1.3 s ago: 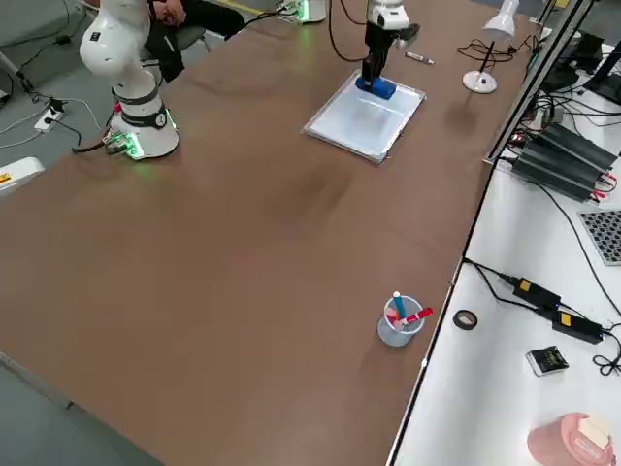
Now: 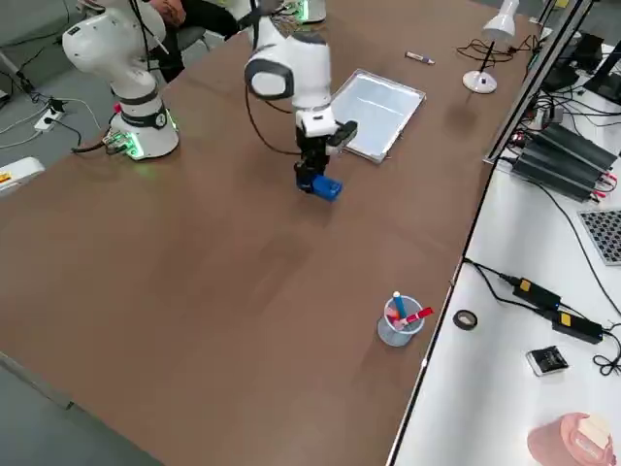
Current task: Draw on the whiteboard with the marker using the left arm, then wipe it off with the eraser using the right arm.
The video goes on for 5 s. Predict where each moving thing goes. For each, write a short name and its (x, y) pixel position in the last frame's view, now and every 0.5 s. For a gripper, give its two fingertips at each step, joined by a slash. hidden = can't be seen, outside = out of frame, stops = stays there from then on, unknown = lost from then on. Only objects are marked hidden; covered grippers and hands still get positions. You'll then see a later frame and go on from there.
blue eraser: (321, 185) (316, 197) (311, 209) (306, 219) stops
robot's right gripper: (311, 192)/(320, 182) (299, 210)/(310, 199) (297, 223)/(308, 213) (298, 225)/(308, 214) (294, 226)/(311, 208) (295, 226)/(313, 207) (300, 208)/(318, 192) (324, 148)/(341, 137) (329, 130)/(346, 115) (324, 106)/(347, 90) (320, 81)/(346, 65)

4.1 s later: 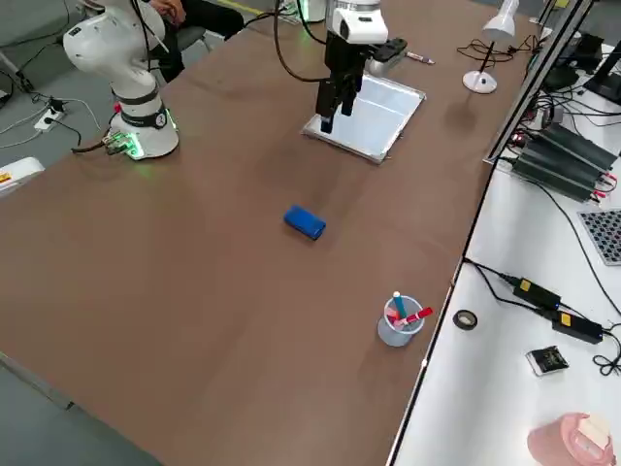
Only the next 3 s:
robot's right gripper: (327, 130)/(346, 114) (323, 99)/(347, 82) (319, 81)/(345, 65) (315, 82)/(343, 66) (312, 77)/(340, 61) (312, 69)/(340, 54) (312, 68)/(339, 53)

